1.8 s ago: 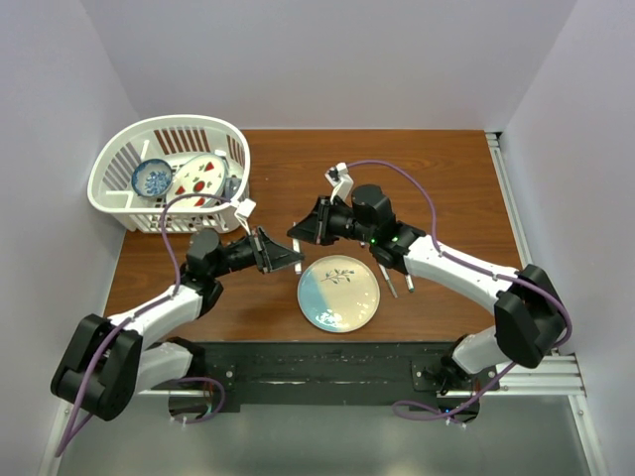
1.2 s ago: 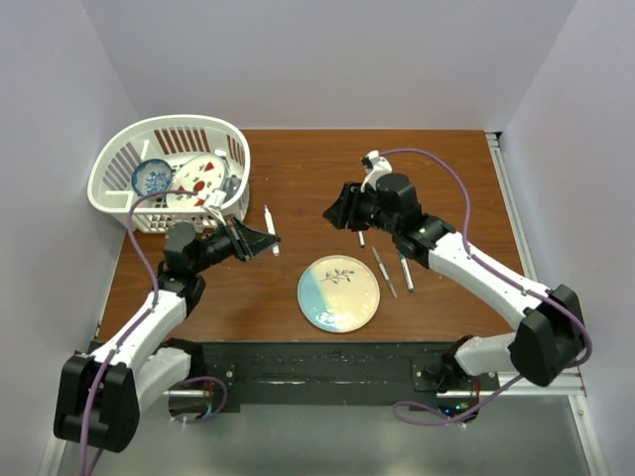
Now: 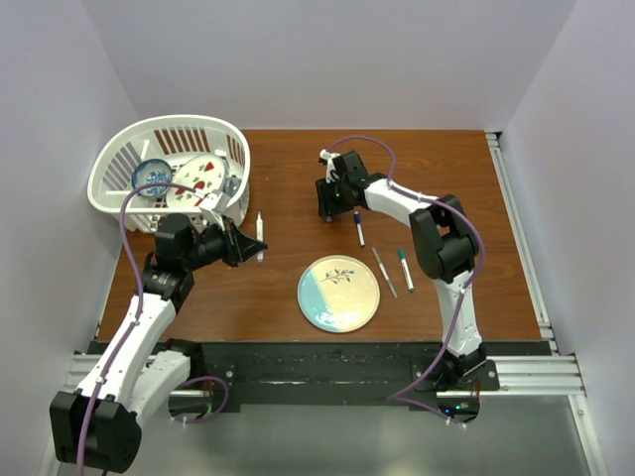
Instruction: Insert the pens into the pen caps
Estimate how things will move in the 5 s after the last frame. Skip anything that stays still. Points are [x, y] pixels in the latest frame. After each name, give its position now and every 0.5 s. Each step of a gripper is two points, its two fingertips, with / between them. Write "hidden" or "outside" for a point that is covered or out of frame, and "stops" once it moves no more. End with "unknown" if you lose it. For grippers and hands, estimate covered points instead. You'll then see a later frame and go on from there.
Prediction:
white pen: [260, 236] [258, 235] [257, 235] [257, 234] [256, 234] [256, 234] [256, 234] [262, 238] [280, 248] [292, 255] [297, 254]
light purple pen cap: [328, 216] hidden hidden [326, 223] [326, 223] hidden hidden [326, 223] hidden [316, 225] [310, 222]
robot's left gripper: [264, 243]/[265, 244] [262, 242]/[263, 242] [262, 241]/[262, 241] [262, 241]/[262, 241] [261, 240]/[262, 241] [261, 240]/[261, 240] [261, 240]/[261, 240] [263, 242]/[263, 242] [281, 252]/[281, 252] [298, 264]/[298, 264] [304, 260]/[304, 260]
robot's right gripper: [320, 214]/[330, 211] [310, 223]/[319, 219] [311, 231]/[319, 227] [327, 222]/[339, 223] [320, 212]/[333, 215] [322, 222]/[331, 224] [323, 221]/[331, 222] [327, 220]/[328, 220] [337, 238]/[338, 238] [317, 222]/[318, 222] [309, 218]/[310, 218]

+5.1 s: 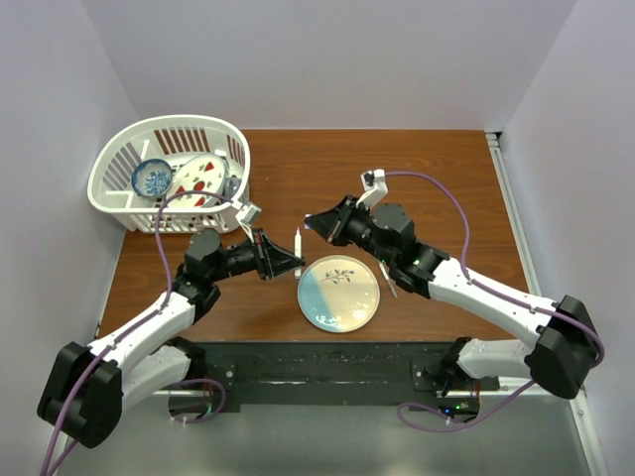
white pen: [298, 253] [298, 253] [299, 255] [300, 262] [301, 266] [298, 265] [297, 264] [297, 264] [301, 267] [308, 270] [311, 270]
light purple pen cap: [308, 221] [303, 222] [299, 224] [300, 236] [302, 242] [300, 243] [299, 244] [299, 244] hidden hidden hidden
robot's left gripper: [304, 260]/[304, 260] [304, 262]/[305, 262] [304, 262]/[305, 262] [306, 267]/[306, 268] [307, 269]/[307, 270] [305, 267]/[305, 268] [303, 271]/[303, 272] [303, 272]/[303, 273] [308, 276]/[308, 277] [313, 277]/[313, 277] [317, 275]/[317, 276]
robot's right gripper: [308, 219]/[308, 219] [301, 216]/[302, 216] [298, 220]/[298, 220] [299, 234]/[300, 234] [299, 250]/[303, 247] [298, 244]/[312, 235] [292, 226]/[301, 220] [287, 236]/[289, 235] [292, 247]/[293, 246] [302, 252]/[304, 250] [309, 251]/[310, 250]

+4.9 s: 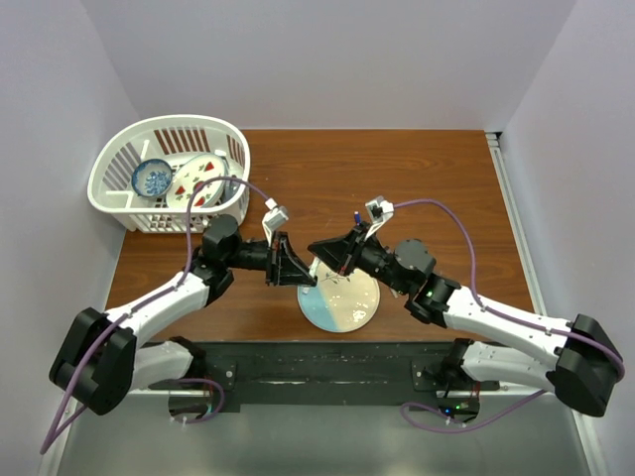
white pen: [312, 271] [311, 267] [310, 264] [305, 257] [306, 258] [311, 262] [310, 228] [305, 223] [299, 234] [311, 226] [377, 241]
light purple pen cap: hidden hidden hidden hidden hidden hidden [316, 191] [310, 199] [303, 210] [314, 202] hidden
robot's left gripper: [316, 276]/[316, 277] [318, 274]/[318, 274] [315, 268]/[315, 268] [311, 260]/[311, 261] [311, 261]/[311, 262] [314, 264]/[313, 264] [316, 223]/[317, 223] [308, 228]/[308, 228] [304, 241]/[304, 242] [304, 239]/[305, 253] [294, 236]/[307, 250]
robot's right gripper: [307, 252]/[309, 251] [307, 249]/[308, 248] [304, 245]/[306, 244] [297, 237]/[299, 236] [303, 242]/[305, 242] [307, 244]/[309, 243] [296, 297]/[313, 286] [312, 271]/[333, 260] [292, 228]/[307, 223] [297, 225]/[299, 224] [376, 234]/[377, 233]

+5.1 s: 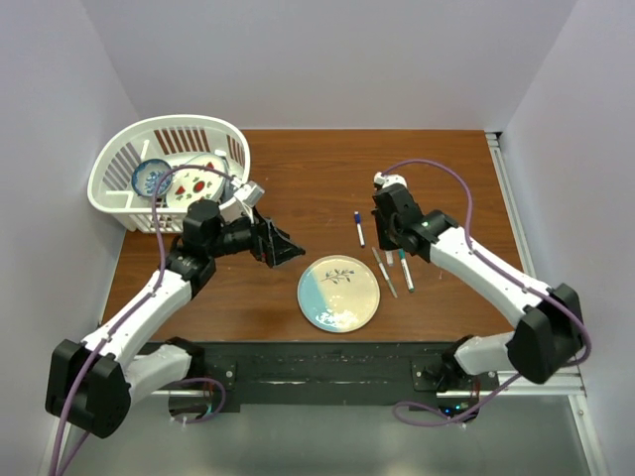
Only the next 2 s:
white pen: [388, 244] [393, 258] stops
robot's left gripper: [289, 236]/[304, 249] [281, 232]/[299, 245] [280, 232]/[298, 244] [273, 221]/[289, 243] [269, 219]/[285, 244]
robot's right gripper: [384, 238]/[386, 238] [391, 256]/[393, 255] [383, 252]/[398, 248] [385, 229]/[417, 222] [388, 242]/[418, 236]

